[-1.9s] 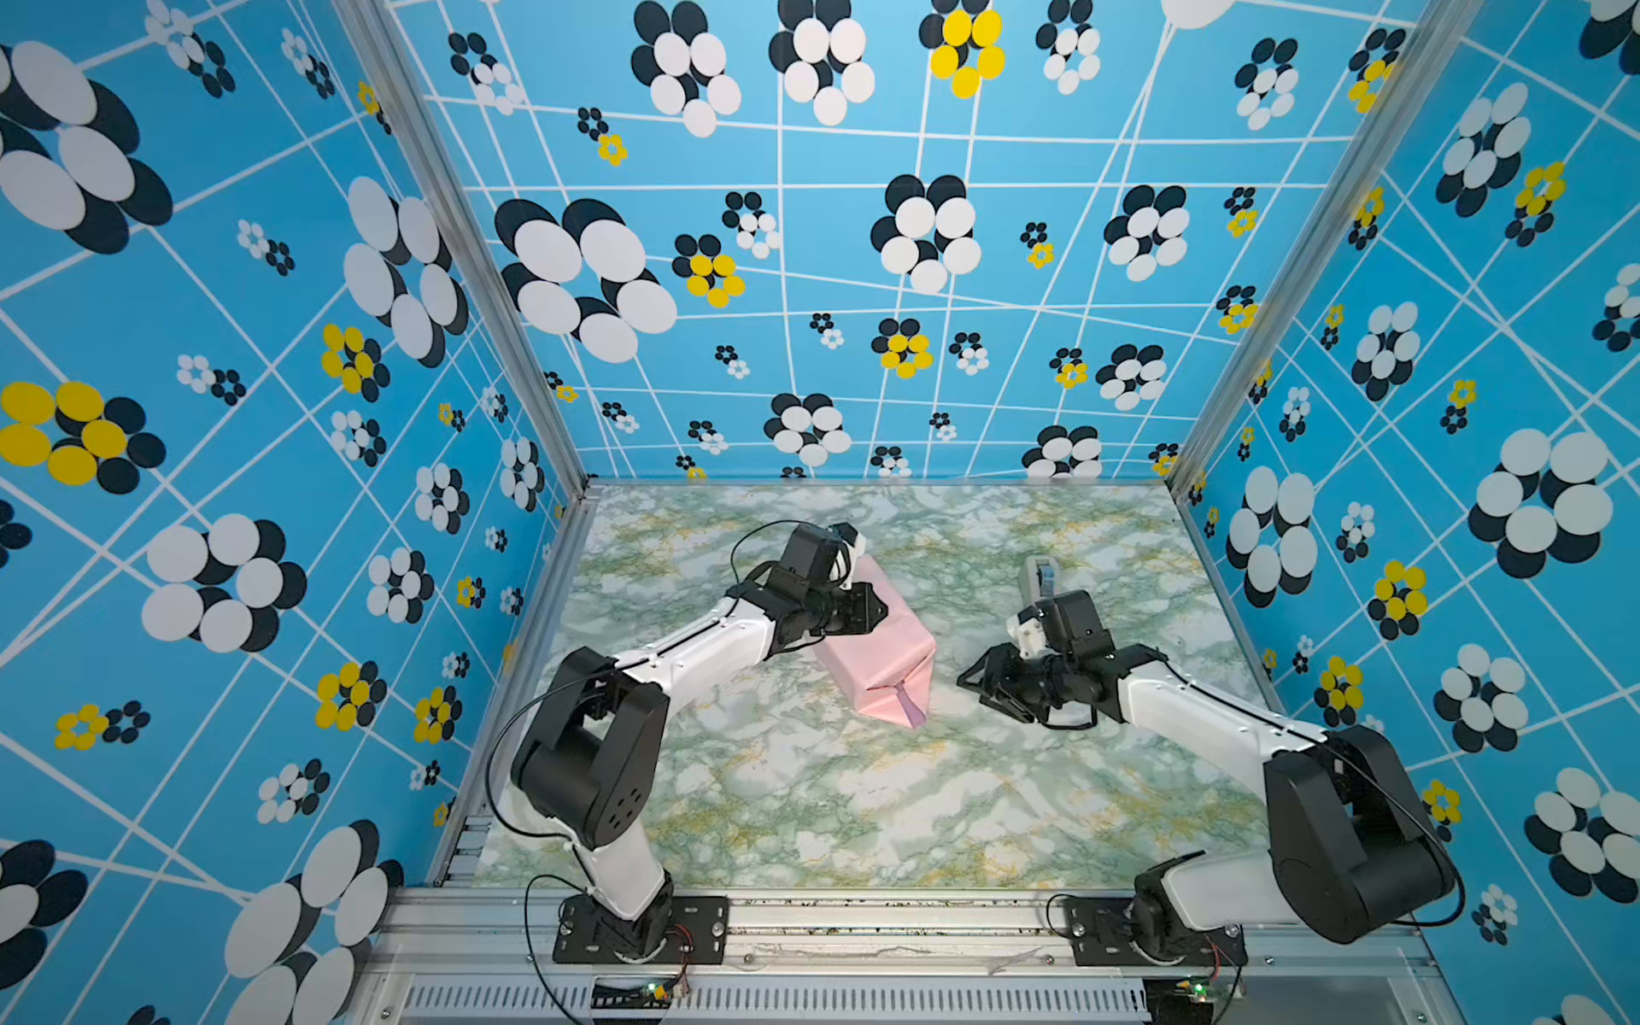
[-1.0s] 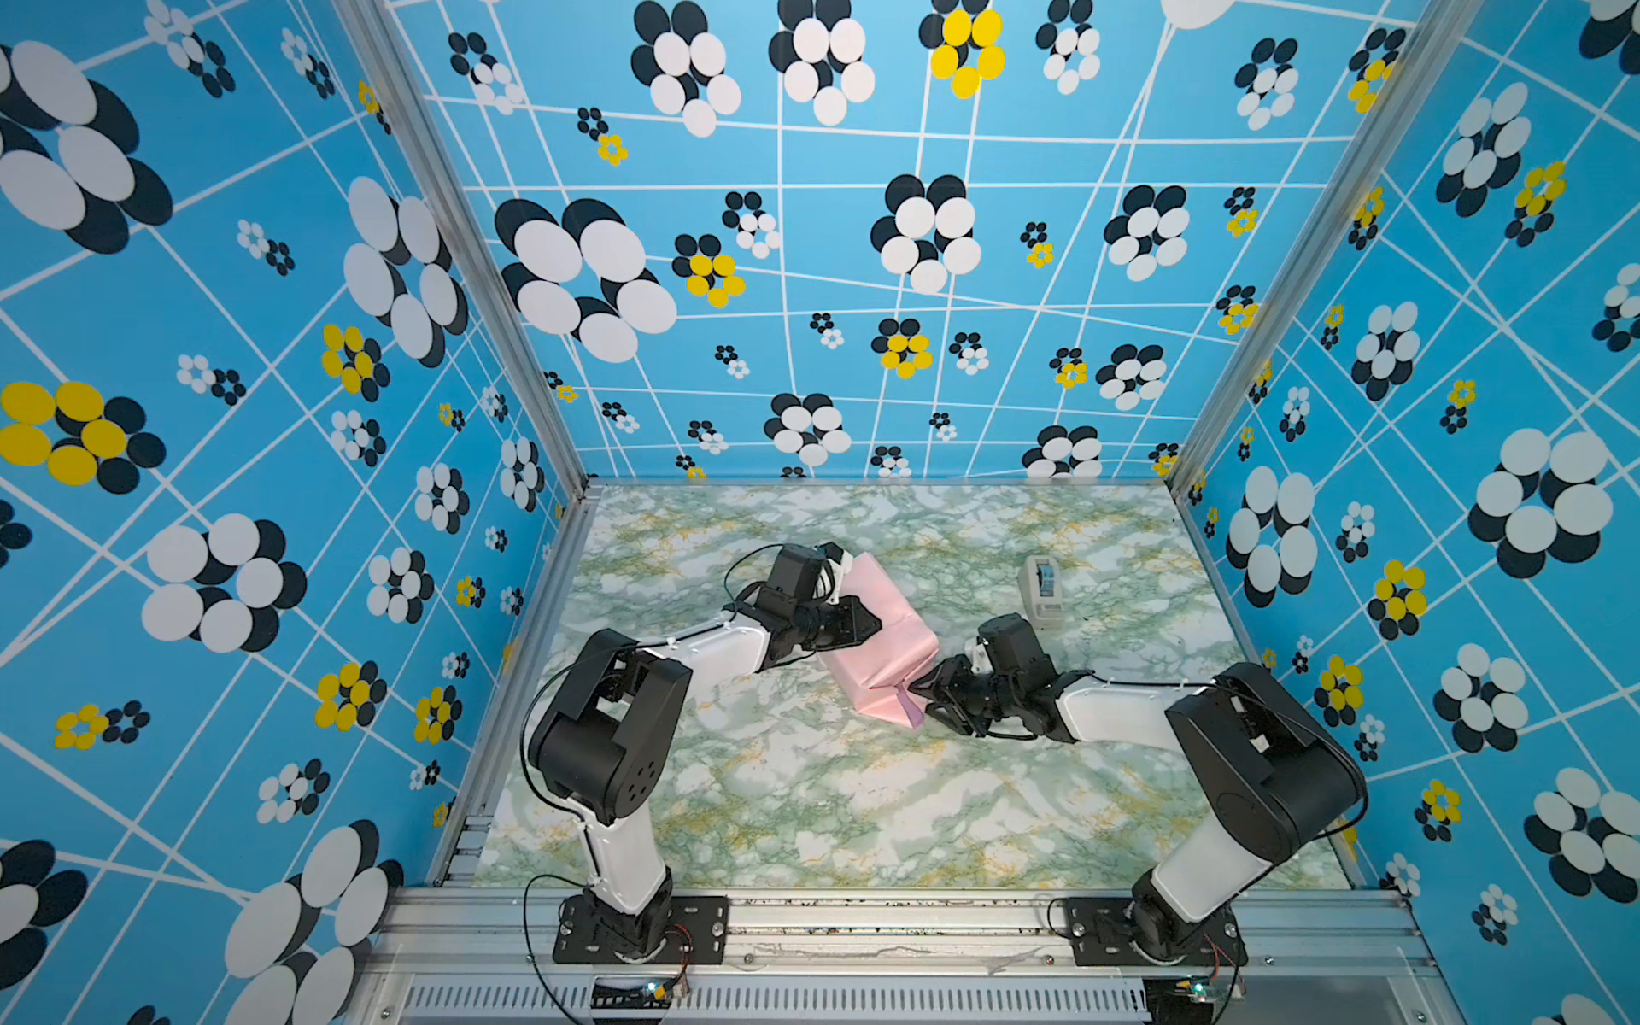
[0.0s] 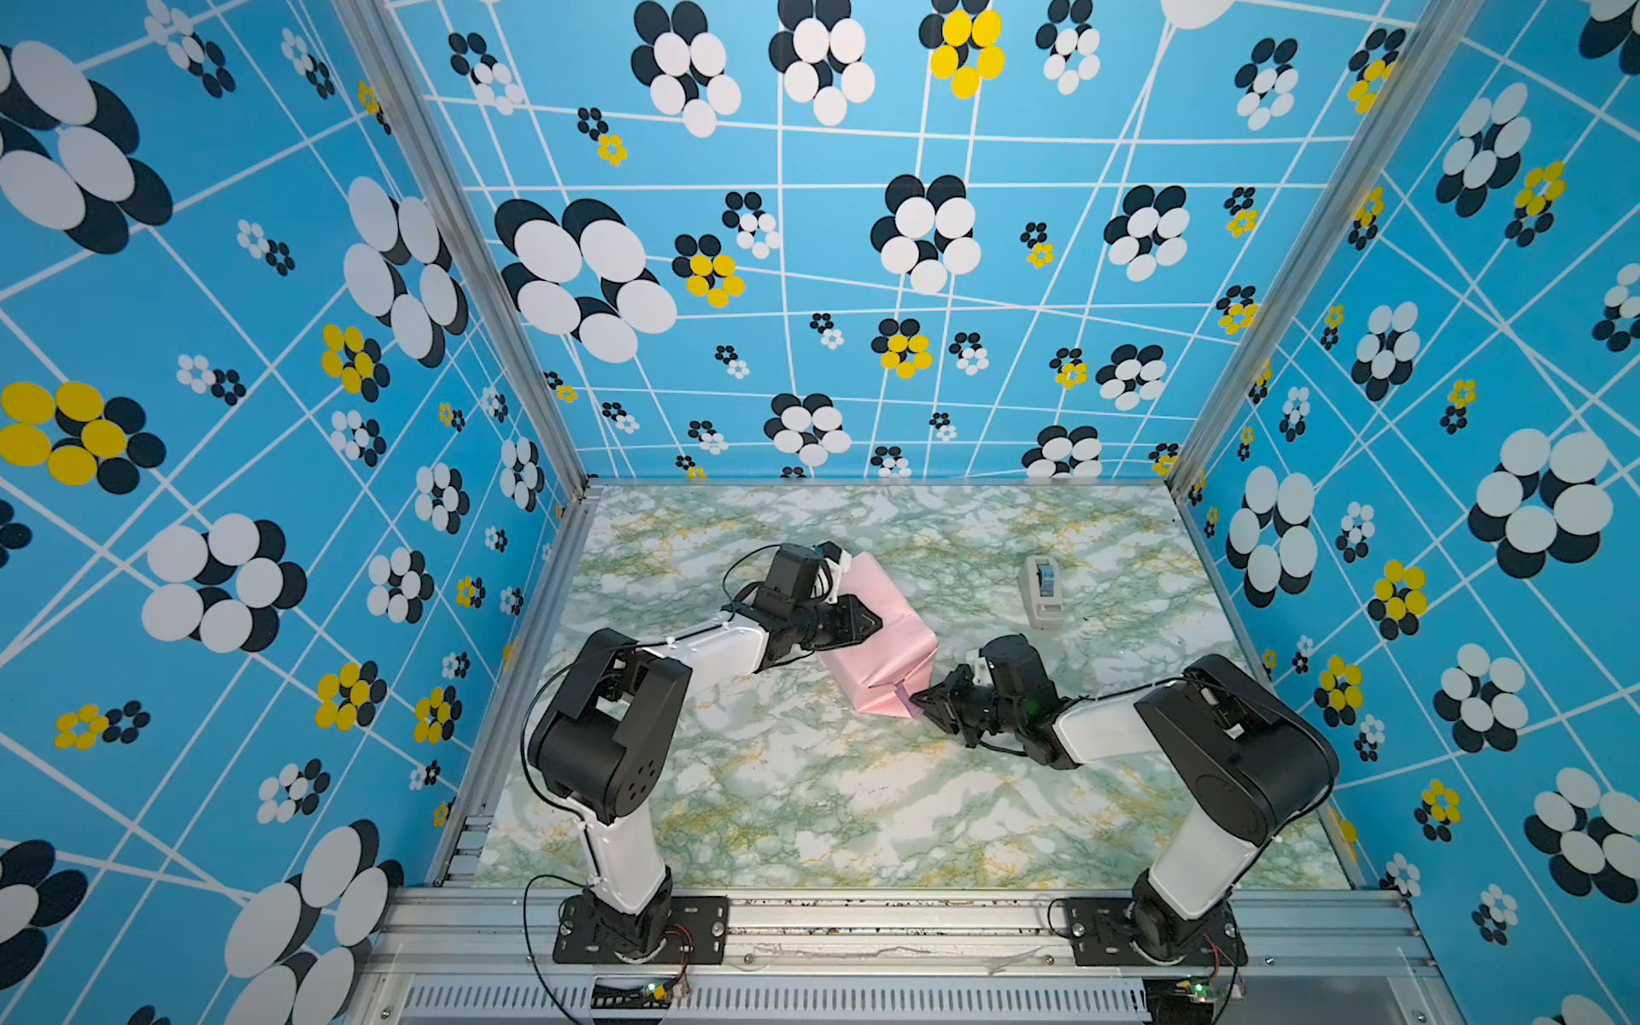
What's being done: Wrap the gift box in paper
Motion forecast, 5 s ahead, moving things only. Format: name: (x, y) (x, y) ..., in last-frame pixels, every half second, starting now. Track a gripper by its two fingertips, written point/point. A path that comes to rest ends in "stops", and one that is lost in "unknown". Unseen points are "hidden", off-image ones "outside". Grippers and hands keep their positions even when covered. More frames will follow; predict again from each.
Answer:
robot's left gripper: (871, 626)/(881, 623) (859, 609)/(891, 611) (883, 609)/(912, 644) (905, 625)/(922, 644) (905, 640)/(919, 657) (886, 624)/(911, 680) (885, 652)/(897, 717) (883, 654)/(894, 717) (887, 652)/(896, 691) (887, 654)/(905, 693) (887, 652)/(908, 681)

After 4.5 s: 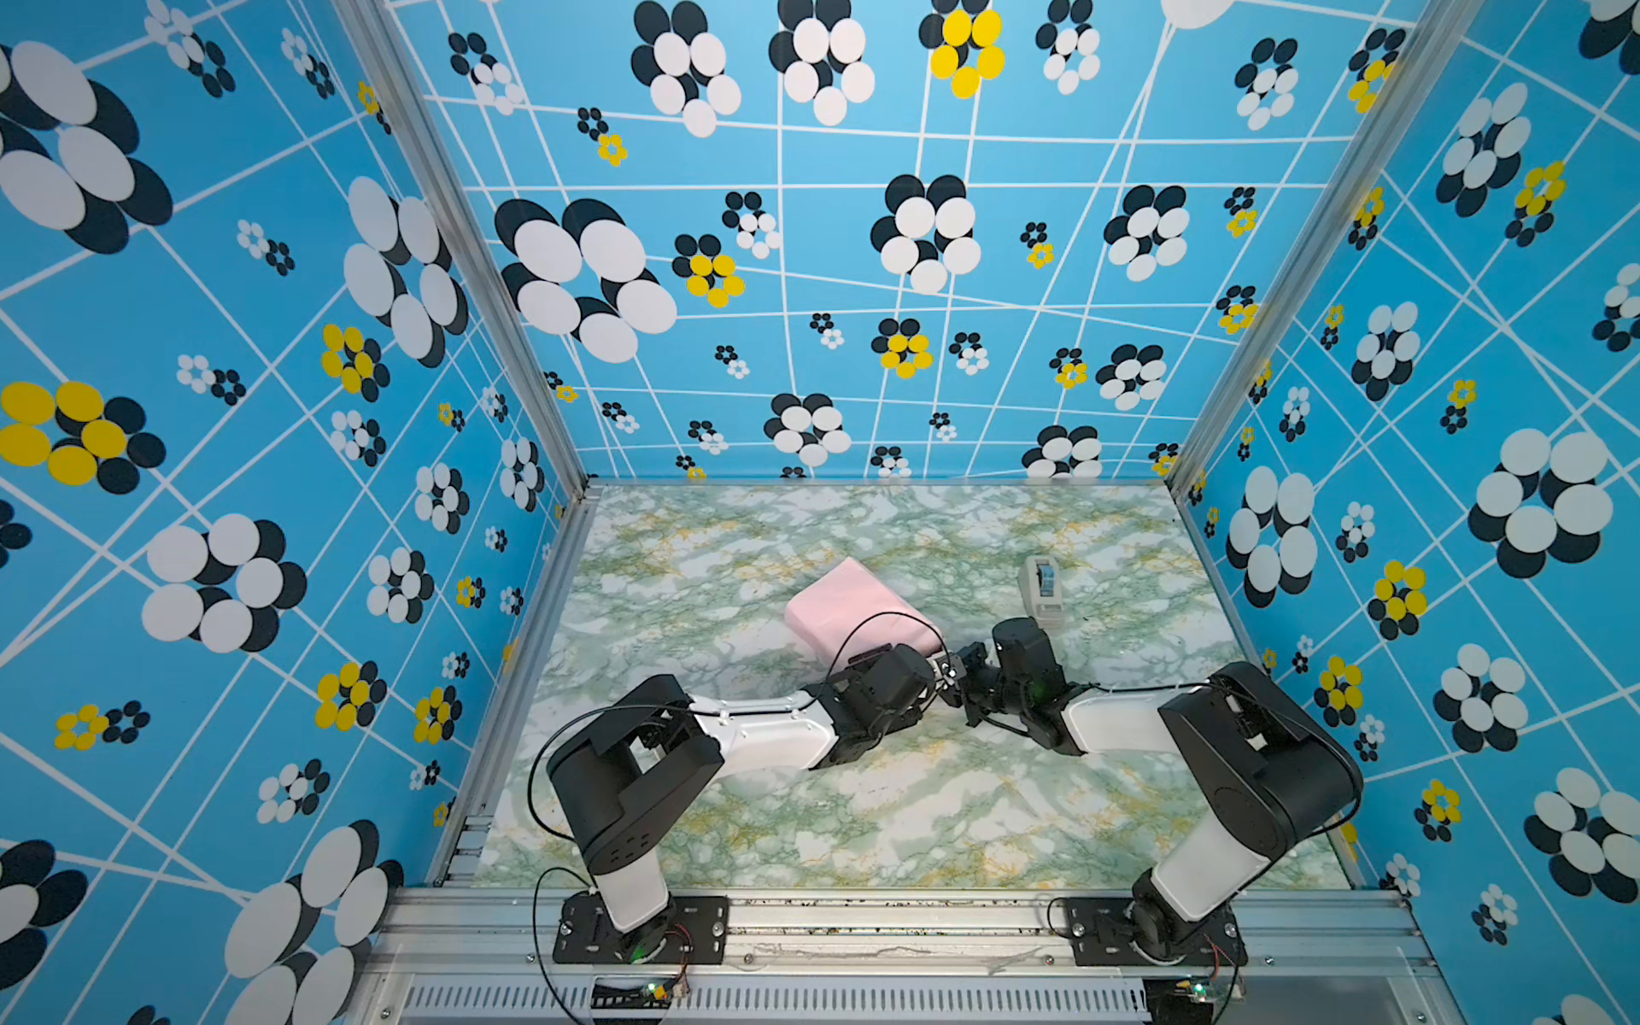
robot's left gripper: (887, 654)/(905, 693) (887, 652)/(908, 681) (886, 650)/(909, 675) (887, 649)/(910, 675) (886, 646)/(911, 674) (880, 638)/(916, 678) (878, 612)/(907, 632) (905, 631)/(918, 641) (912, 645)/(919, 651) (884, 616)/(923, 656) (872, 645)/(901, 695)

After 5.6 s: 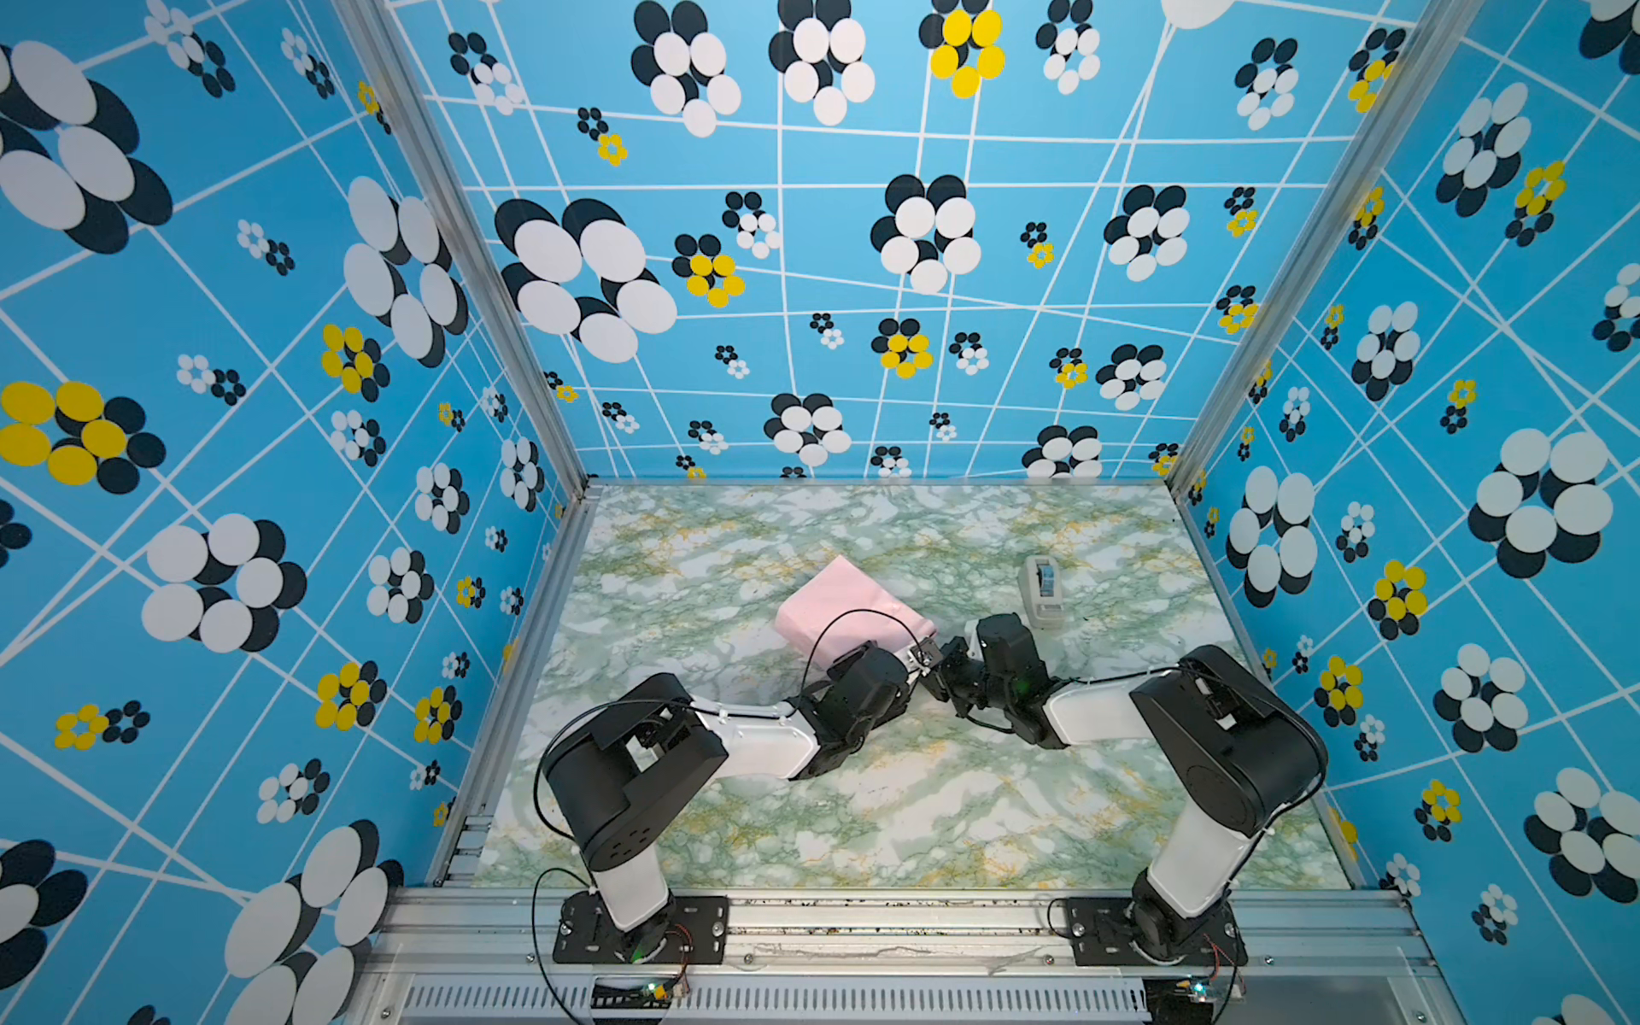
robot's right gripper: (909, 665)/(909, 666) (957, 632)/(962, 643) (1040, 585)/(1052, 594) (1056, 596)/(1069, 604) (1042, 591)/(1053, 599) stops

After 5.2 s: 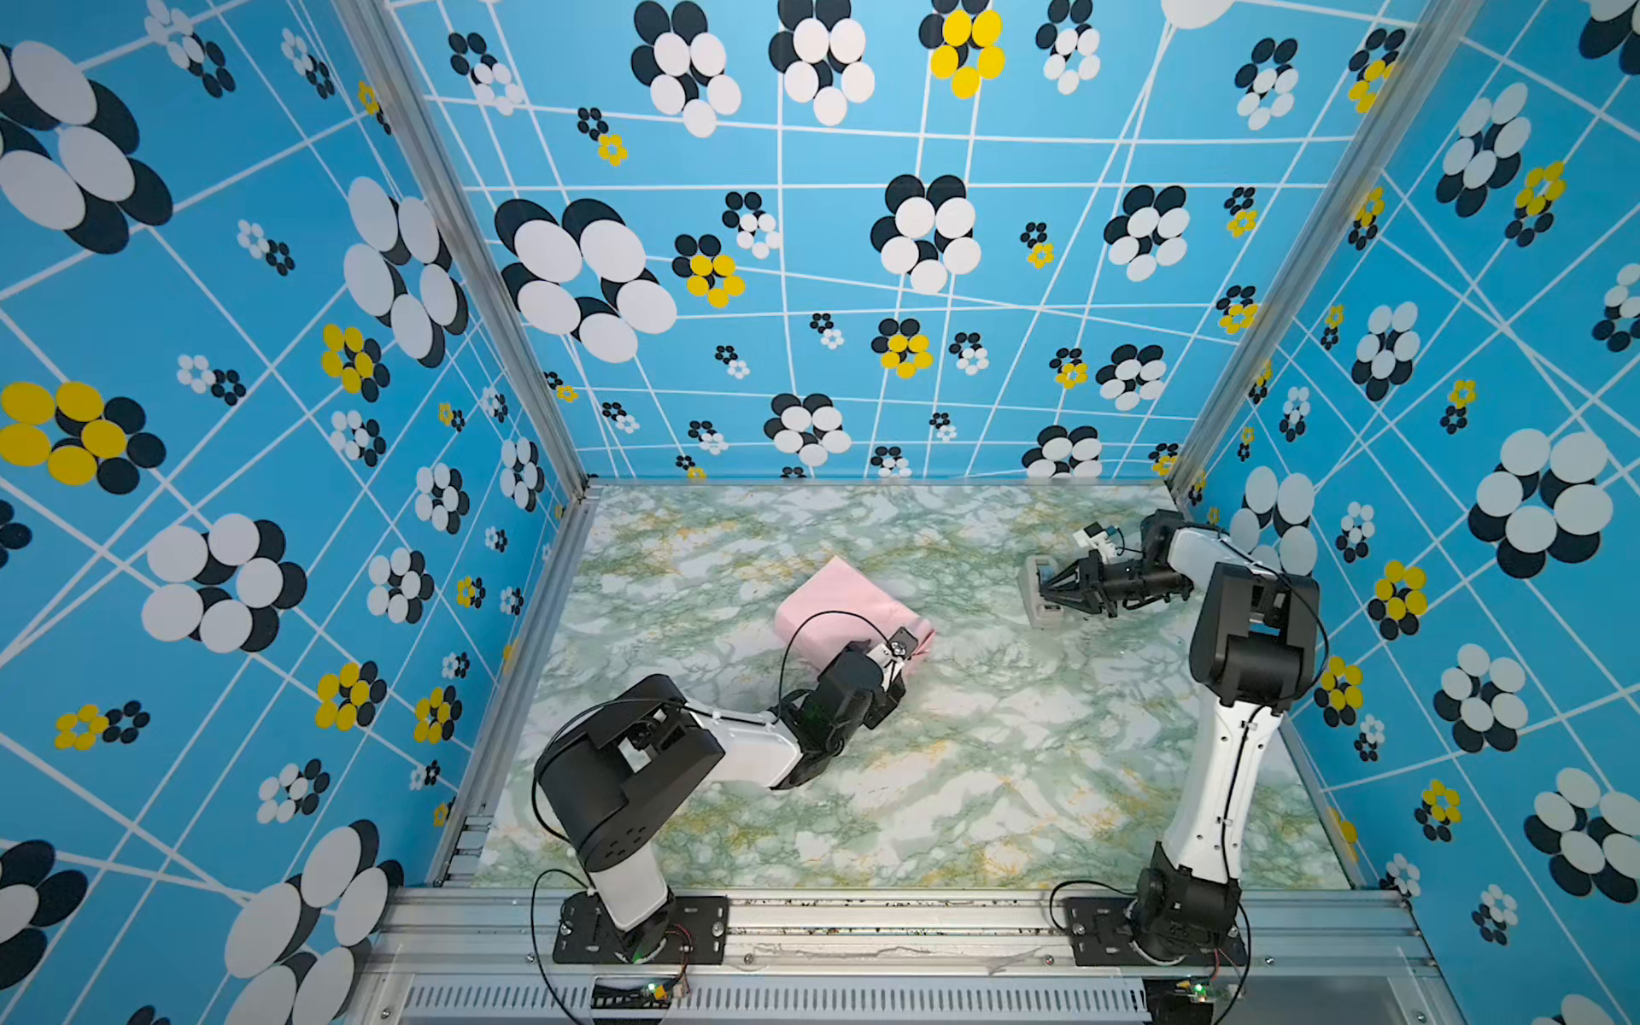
piece of clear tape: (1043, 600) (1043, 600) (1043, 600) (1043, 600) (1047, 604) (1050, 626) (1049, 641) (1051, 643) (1045, 647) (1022, 652) (976, 647)
robot's right gripper: (1040, 590)/(1044, 597) (1043, 595)/(1043, 595) (1043, 594)/(1043, 595) (1045, 589)/(1045, 590) (1050, 600)/(1050, 600) (1050, 629)/(1050, 630) (1049, 643)/(1049, 643) (1045, 644)/(1045, 645) (1051, 648)/(1052, 649) (1042, 648)/(1042, 648) (975, 653)/(975, 653)

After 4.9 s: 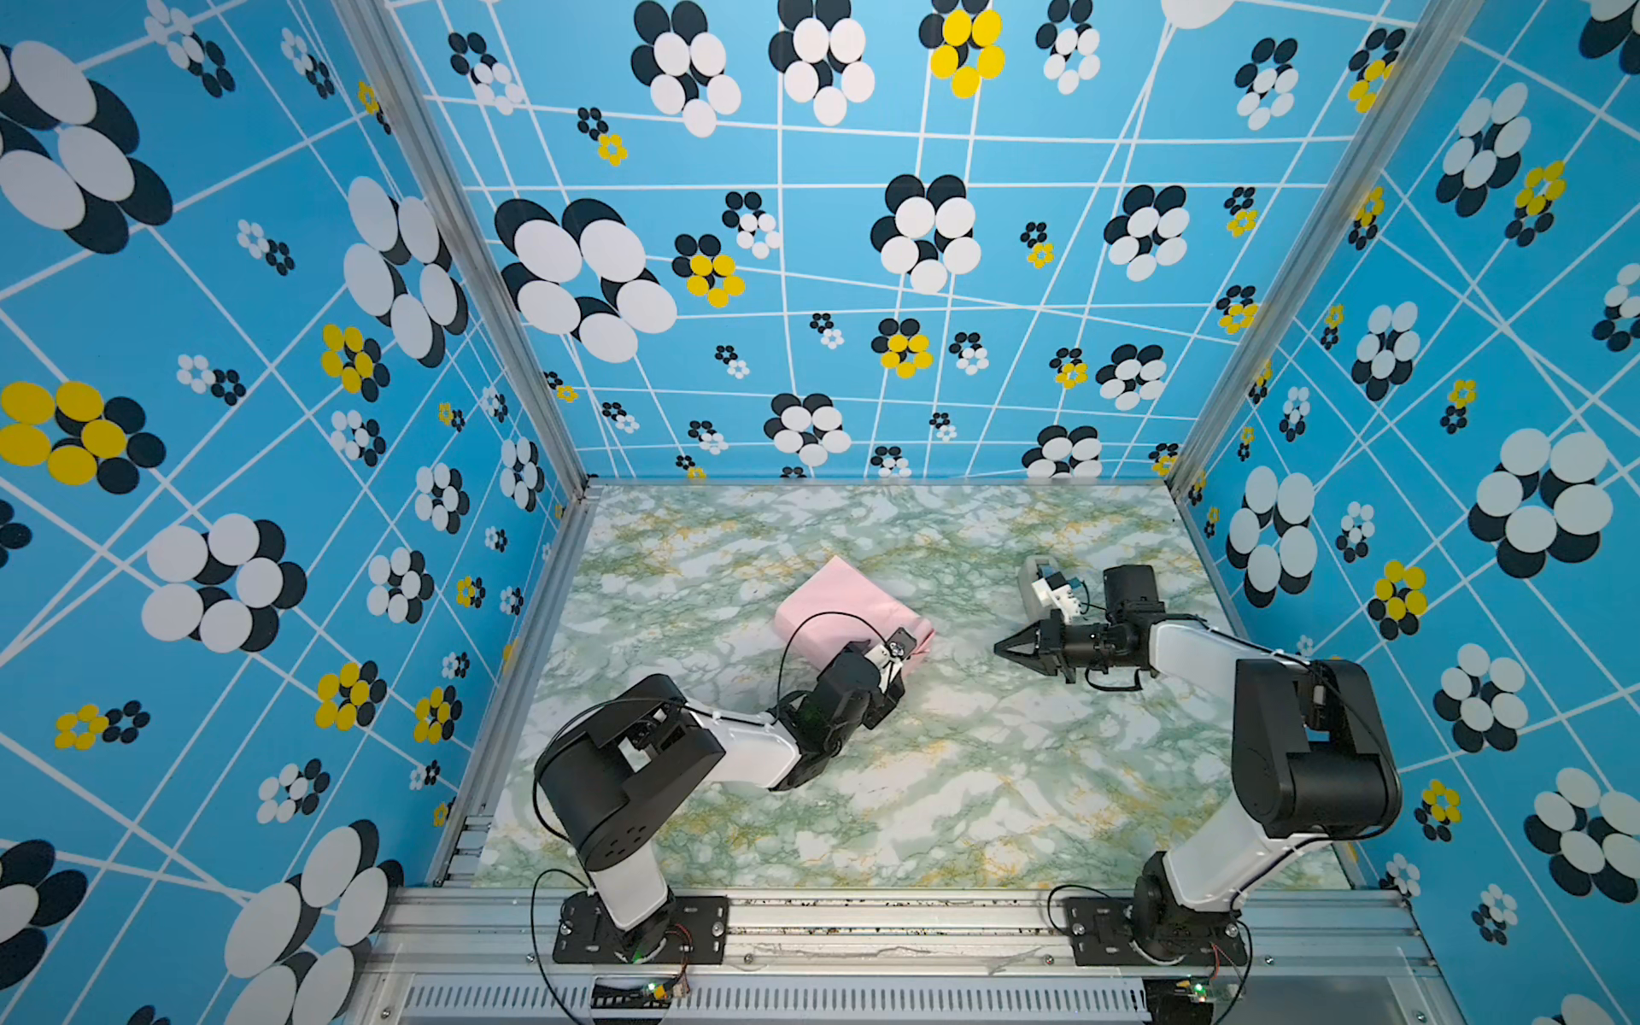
piece of clear tape: (994, 648) (931, 645) (908, 659) stops
robot's right gripper: (995, 649)/(995, 650) (929, 644)/(929, 644) (910, 660)/(910, 661) stops

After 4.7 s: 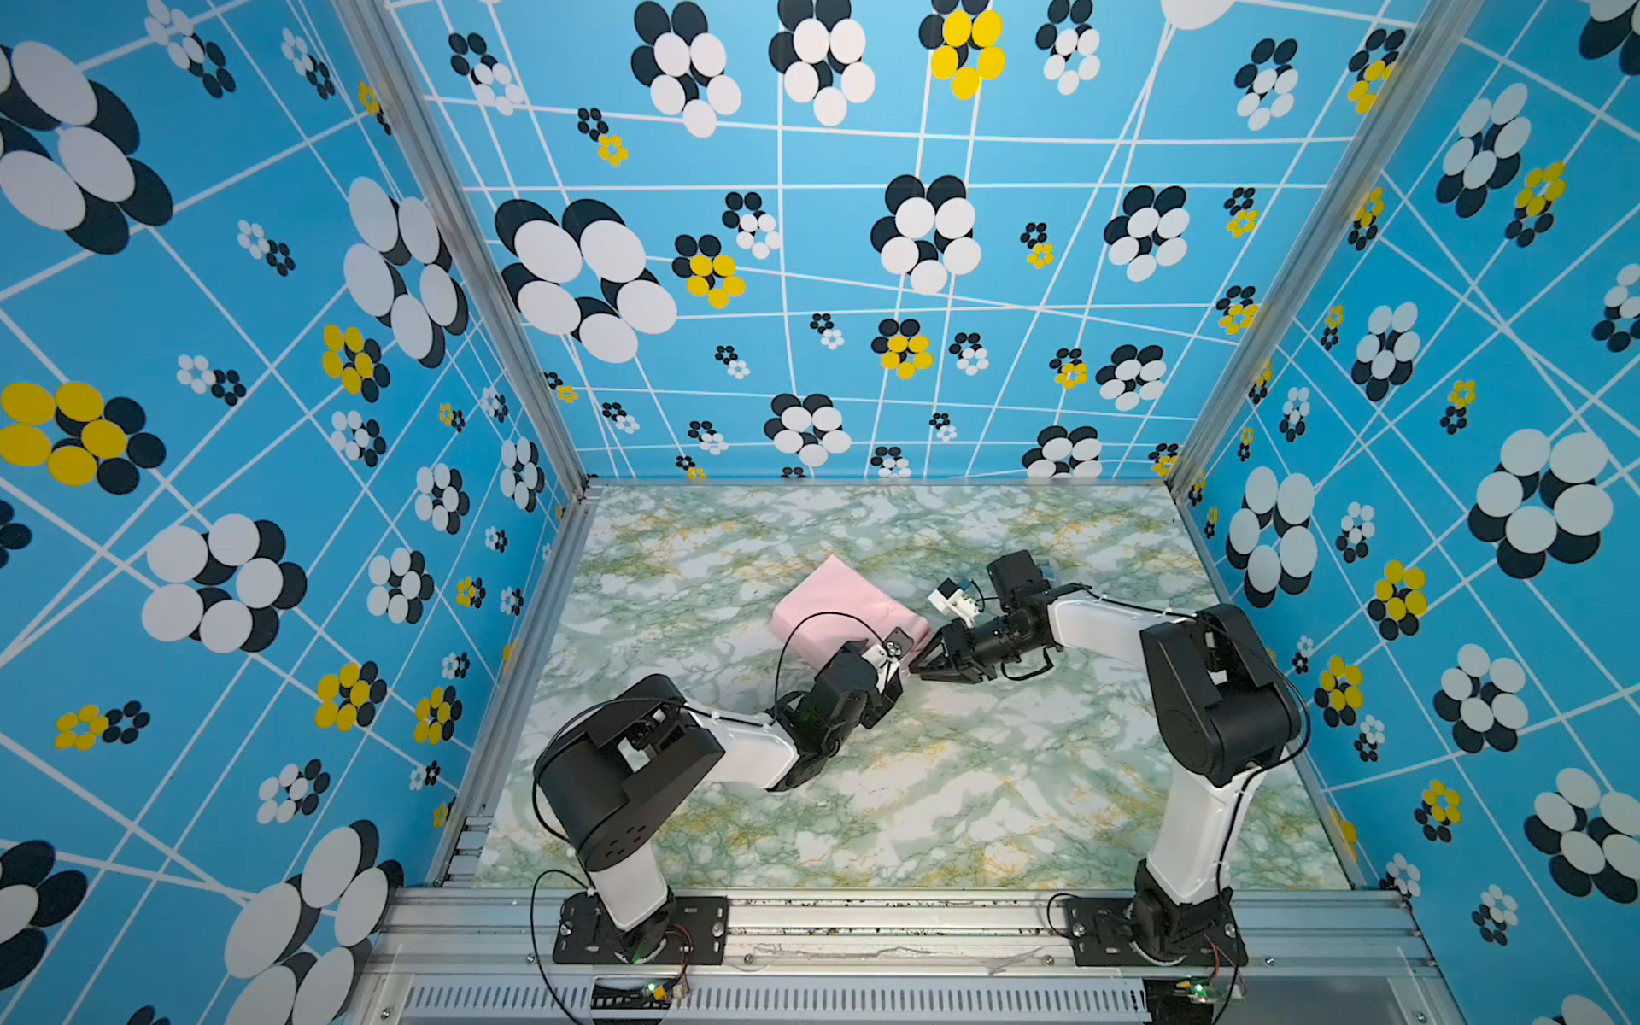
robot's left gripper: (867, 645)/(894, 670) (866, 646)/(893, 671) (866, 645)/(893, 670) (865, 645)/(893, 670) (865, 645)/(893, 670) (865, 645)/(893, 670) (865, 645)/(893, 670) (863, 645)/(891, 670) (863, 644)/(891, 669) (848, 640)/(888, 677) (774, 623)/(829, 627)
robot's right gripper: (911, 669)/(920, 675) (905, 664)/(906, 664) (899, 657)/(899, 657) (896, 646)/(897, 646) (889, 652)/(890, 652) (914, 649)/(918, 653) (903, 668)/(903, 668) (905, 679)/(906, 680) (898, 672)/(898, 673) (924, 630)/(937, 636) (903, 591)/(929, 592)

